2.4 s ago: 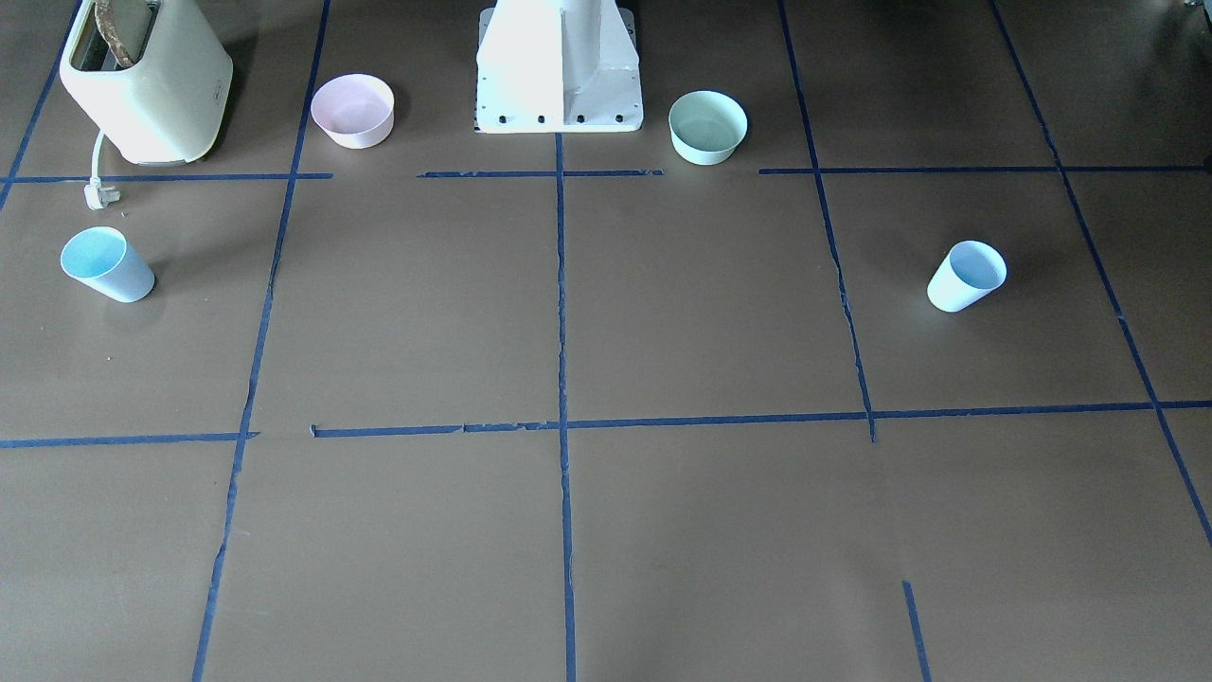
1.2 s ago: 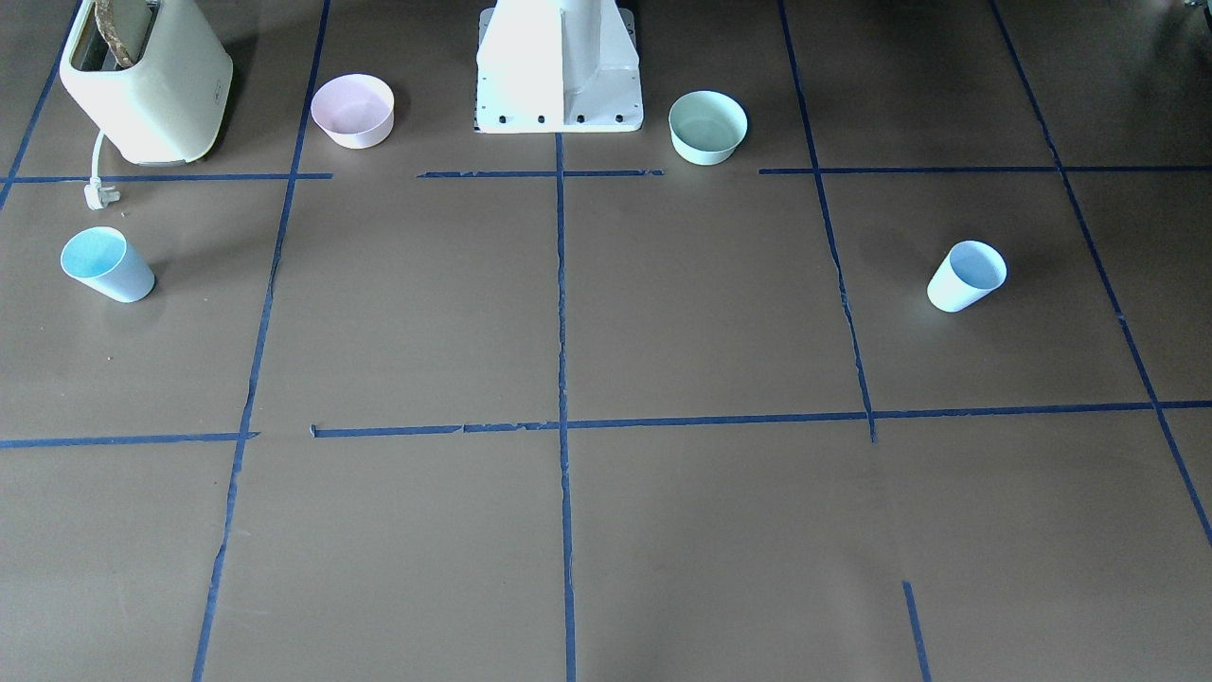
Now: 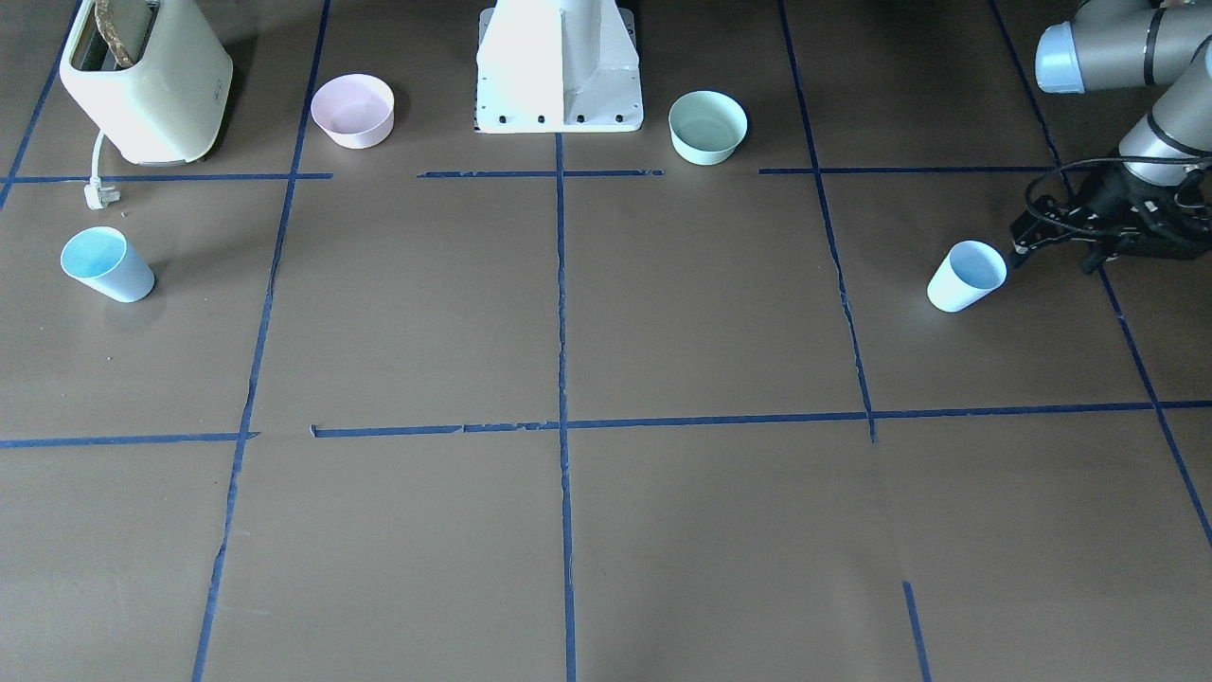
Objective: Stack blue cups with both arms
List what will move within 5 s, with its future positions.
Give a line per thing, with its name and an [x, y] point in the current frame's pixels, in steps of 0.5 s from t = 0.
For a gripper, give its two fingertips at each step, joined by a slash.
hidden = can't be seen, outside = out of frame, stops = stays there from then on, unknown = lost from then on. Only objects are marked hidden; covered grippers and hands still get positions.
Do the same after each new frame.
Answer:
light blue cup: [966, 275] [953, 273] [941, 272] [928, 271] [762, 286] [594, 301] [561, 298] [549, 297] stops
robot's left gripper: [1051, 278]/[986, 273] [1027, 287]/[968, 283] [989, 292]/[969, 292] [938, 286]/[935, 286] [797, 314]/[794, 314] [612, 308]/[610, 308] [571, 306]/[568, 307] [592, 308]/[563, 309] [701, 292]/[630, 288] [1007, 305]/[927, 284] outside

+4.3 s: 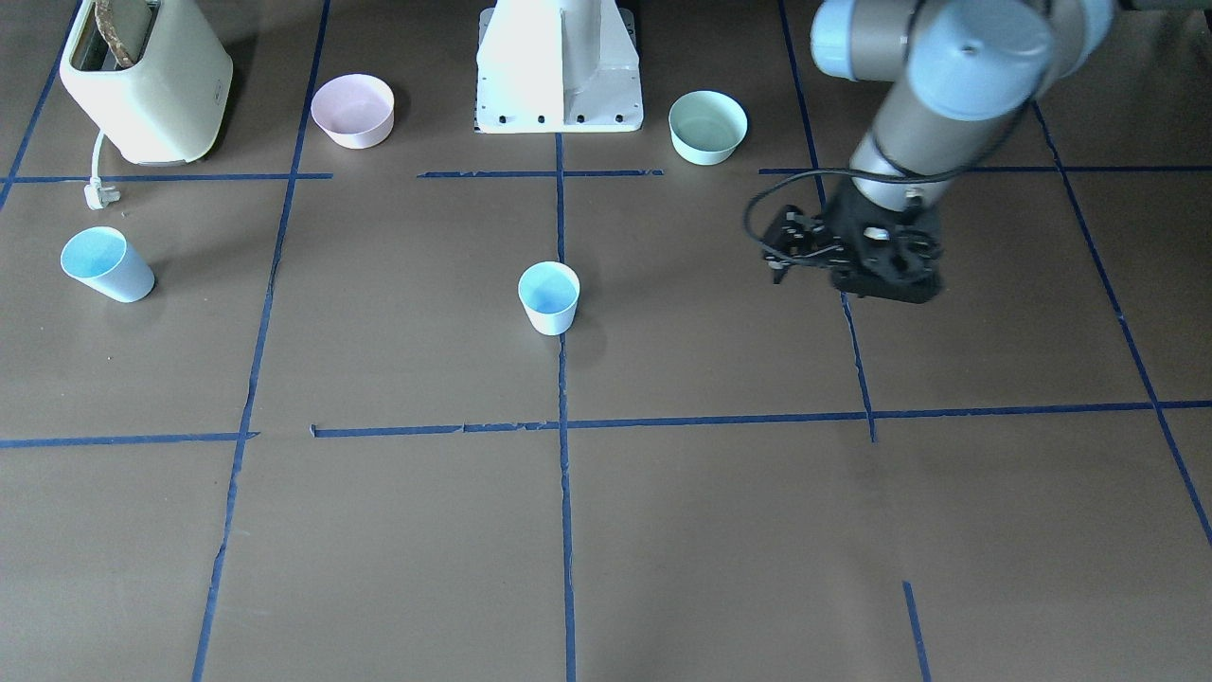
light blue cup: [108, 263] [108, 263] [108, 263] [108, 263] [108, 263] [109, 264] [156, 277] [202, 291] [293, 292] [424, 281] [562, 276]
robot's left gripper: [852, 294]/[775, 281] [1208, 309]/[1123, 284] outside outside outside outside outside outside outside outside outside
robot's right gripper: outside outside outside [43, 275]/outside [78, 261]/[8, 264] [103, 268]/[38, 272] [102, 280]/[79, 282] [145, 285]/[143, 285] [322, 311]/[320, 311] [473, 277]/[470, 277] [536, 281]/[533, 281]

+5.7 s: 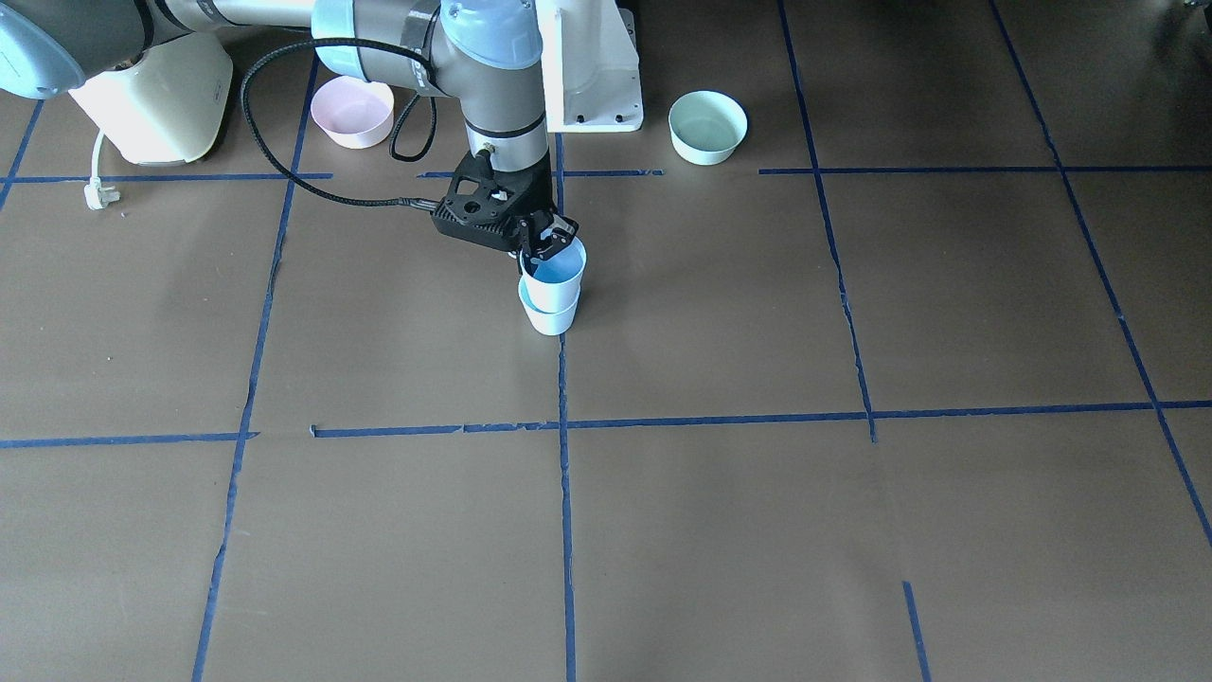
robot's right gripper: [527, 275]/[524, 274] [537, 267]/[516, 261] [494, 278]/[423, 268] [196, 333]/[111, 342] outside outside stops

